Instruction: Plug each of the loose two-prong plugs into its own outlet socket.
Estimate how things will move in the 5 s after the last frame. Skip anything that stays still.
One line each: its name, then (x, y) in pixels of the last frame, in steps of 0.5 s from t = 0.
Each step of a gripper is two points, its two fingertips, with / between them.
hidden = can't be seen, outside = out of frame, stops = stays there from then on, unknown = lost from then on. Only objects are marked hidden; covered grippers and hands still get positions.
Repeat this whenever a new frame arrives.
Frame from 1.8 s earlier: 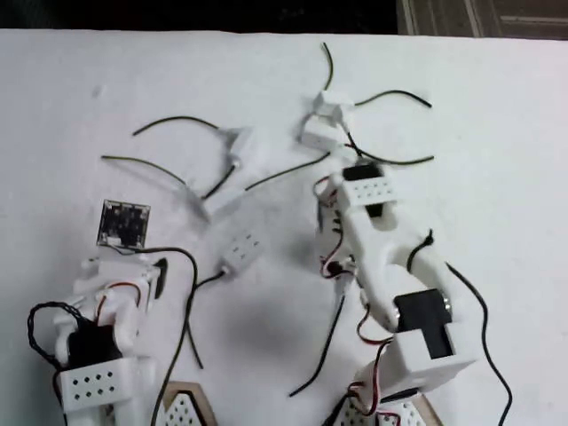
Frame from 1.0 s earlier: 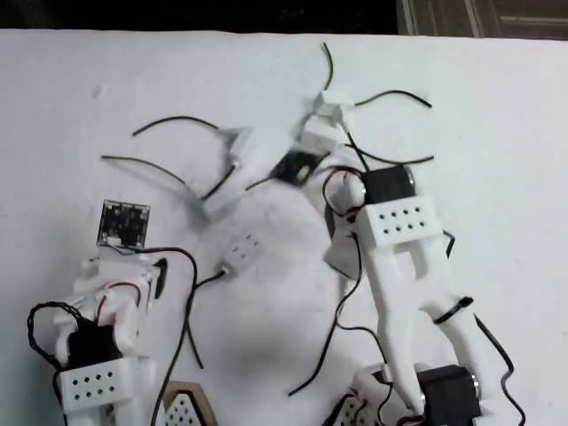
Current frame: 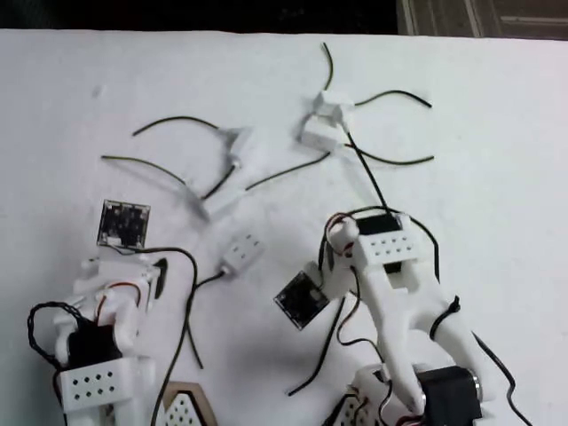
white plug with black wire: (346, 282) (346, 282) hidden (348, 267) (346, 268) (344, 269) (343, 274) (343, 277) (346, 288) hidden hidden
left gripper: (151, 261)/(163, 259) (151, 261)/(163, 259) (151, 261)/(163, 259) (151, 261)/(163, 259) (151, 261)/(163, 259) (151, 261)/(163, 259) (151, 261)/(164, 260) (152, 262)/(164, 260) (152, 262)/(164, 260) (130, 244)/(149, 241) (130, 232)/(157, 230)
right gripper: (359, 288)/(336, 267) (357, 288)/(336, 271) (354, 283)/(344, 268) (353, 274)/(350, 259) (350, 275)/(349, 260) (348, 276)/(347, 261) (348, 281)/(347, 266) (348, 284)/(347, 269) (351, 295)/(350, 280) (312, 255)/(318, 240) (280, 246)/(291, 232)

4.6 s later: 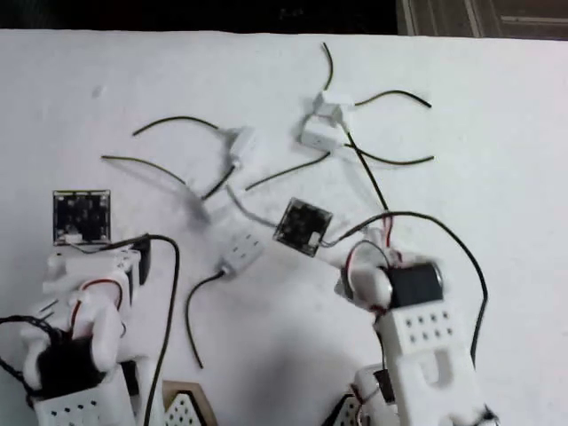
white plug with black wire: hidden hidden hidden (230, 250) hidden hidden hidden hidden (257, 241) (248, 233) hidden
left gripper: (124, 240)/(145, 236) (131, 230)/(160, 229) (138, 221)/(176, 221) (146, 211)/(192, 214) (169, 223)/(204, 228) (188, 232)/(215, 240) (189, 234)/(215, 245) (174, 231)/(201, 240) (123, 231)/(151, 232) (103, 238)/(118, 234) (103, 238)/(118, 234)
right gripper: (303, 244)/(310, 229) (275, 247)/(286, 233) (246, 250)/(262, 236) (218, 253)/(239, 240) (214, 262)/(234, 248) (211, 270)/(230, 254) (211, 272)/(231, 256) (210, 269)/(230, 253) (226, 241)/(245, 231) (231, 232)/(251, 223) (237, 229)/(256, 223)

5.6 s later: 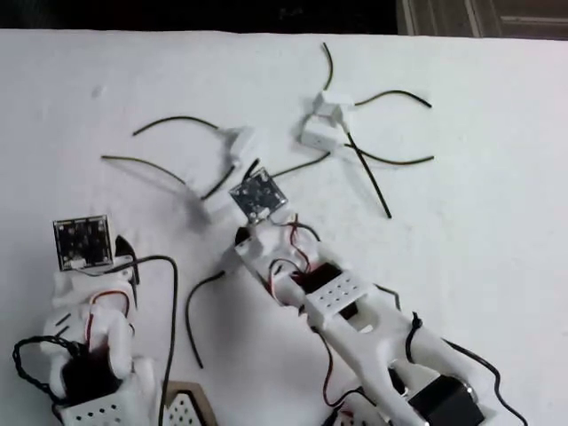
white outlet socket with black wire: (241, 254) (244, 256) (248, 264) (249, 268) (249, 267) (252, 255) (267, 207) (278, 199) (272, 249) (271, 259) (271, 259)
left gripper: (103, 238)/(118, 234) (103, 238)/(118, 234) (103, 238)/(118, 234) (104, 239)/(119, 235) (104, 239)/(119, 235) (104, 239)/(119, 236) (106, 240)/(120, 237) (107, 241)/(121, 238) (113, 246)/(124, 245) (145, 247)/(154, 247) (168, 252)/(176, 254)
right gripper: (240, 230)/(257, 224) (244, 241)/(258, 231) (245, 250)/(258, 240) (244, 259)/(257, 247) (245, 255)/(258, 244) (249, 242)/(262, 232) (266, 195)/(282, 189) (282, 186)/(297, 180) (284, 222)/(301, 219) (294, 253)/(309, 250) (304, 271)/(318, 269)

